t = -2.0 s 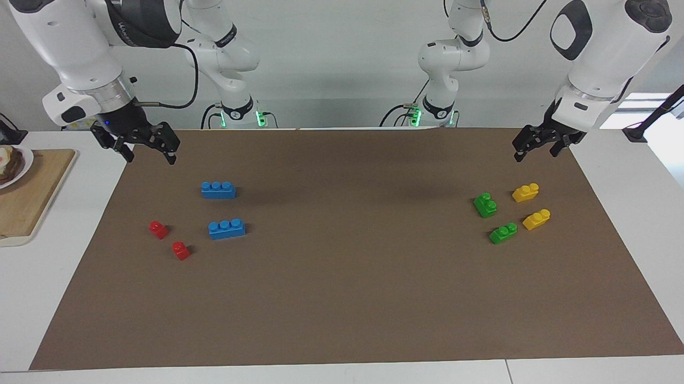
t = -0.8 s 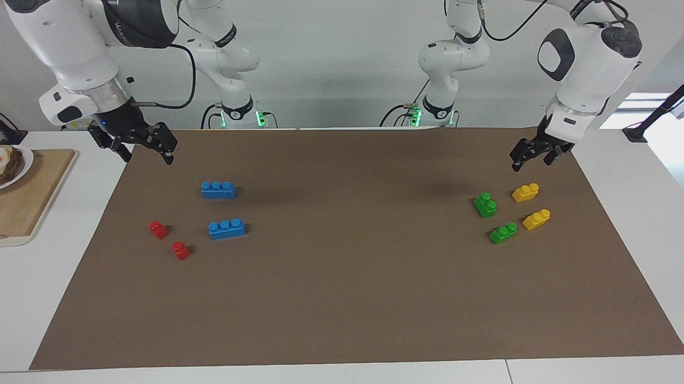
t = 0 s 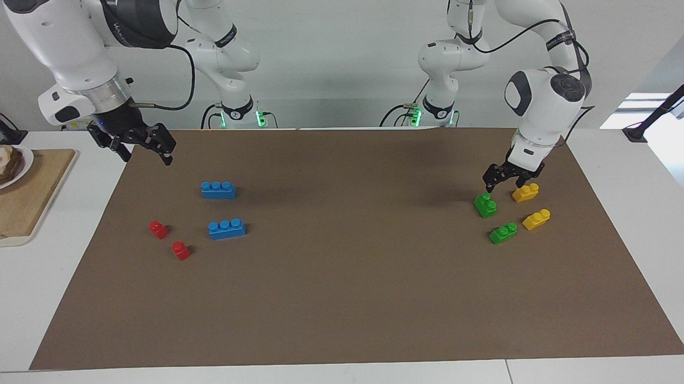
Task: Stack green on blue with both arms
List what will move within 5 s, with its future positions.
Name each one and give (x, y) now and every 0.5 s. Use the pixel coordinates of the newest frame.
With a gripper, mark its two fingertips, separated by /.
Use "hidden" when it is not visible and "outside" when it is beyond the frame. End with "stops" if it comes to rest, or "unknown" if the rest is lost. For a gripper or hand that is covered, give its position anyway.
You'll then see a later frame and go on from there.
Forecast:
green toy brick: (485, 205) (485, 205) (485, 205) (485, 205) (485, 205) (490, 202) (490, 199) (477, 195) (466, 195) (460, 195) (456, 194)
robot's left gripper: (491, 190)/(519, 186) (485, 197)/(512, 192) (481, 202)/(506, 197) (479, 207)/(499, 203) (481, 208)/(490, 206) (487, 206)/(495, 202) (487, 202)/(495, 196) (476, 201)/(481, 193) (465, 200)/(469, 192) (459, 200)/(461, 192) (456, 200)/(458, 191)
robot's right gripper: (129, 159)/(168, 162) (133, 158)/(166, 168) (156, 177)/(176, 197) (188, 207)/(193, 232) (203, 213)/(206, 238) (208, 210)/(209, 235) (212, 209)/(212, 234) (215, 216)/(213, 241) (218, 220)/(216, 244) (219, 225)/(218, 243) (220, 231)/(219, 239)

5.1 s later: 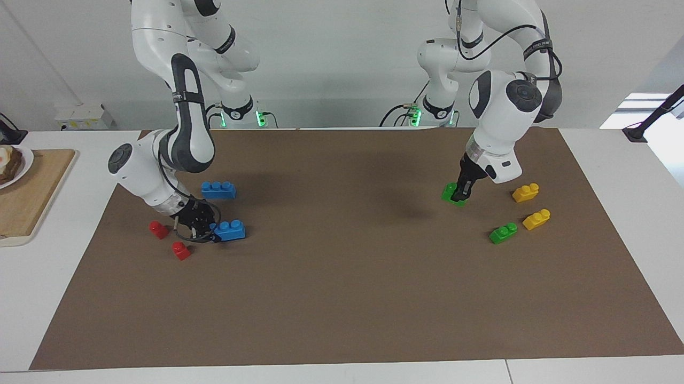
green toy brick: (455, 194) (453, 195) (445, 197) (435, 198) (419, 199) (403, 200) (388, 203) (381, 205) stops
long blue toy brick: (228, 230) (285, 230) (357, 215) (373, 215) stops
robot's left gripper: (456, 200)/(458, 191) (455, 201)/(456, 192) (449, 202)/(448, 193) (444, 204)/(441, 195) (422, 201)/(418, 193) (404, 206)/(400, 197) (392, 207)/(389, 199) (383, 210)/(380, 202) stops
robot's right gripper: (219, 232)/(219, 241) (269, 234)/(268, 244) (349, 215)/(349, 224) (364, 215)/(365, 224) stops

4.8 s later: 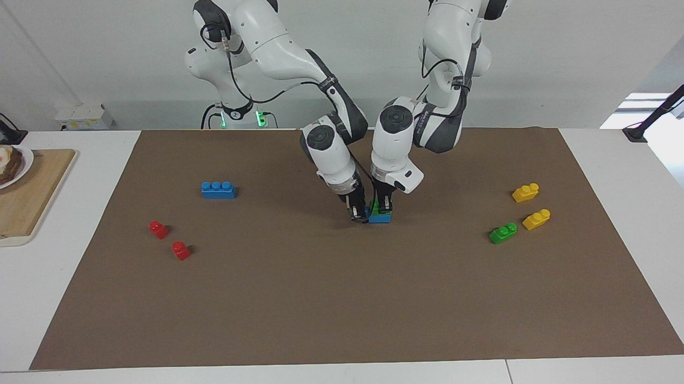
robot's left gripper: (382, 213)/(381, 204) (390, 221)/(386, 198) (416, 215)/(411, 189) (458, 203)/(457, 177) (506, 185)/(514, 161) (512, 176)/(530, 158) (505, 174)/(526, 158) (500, 157)/(530, 148) (503, 150)/(535, 145) (503, 153)/(535, 148) (503, 156)/(535, 152)
robot's right gripper: (366, 214)/(366, 222) (366, 214)/(366, 222) (358, 214)/(357, 234) (340, 217)/(336, 242) (307, 208)/(309, 234) (245, 201)/(260, 221) (169, 175)/(199, 184) (152, 140)/(188, 145) (146, 138)/(182, 144) stops

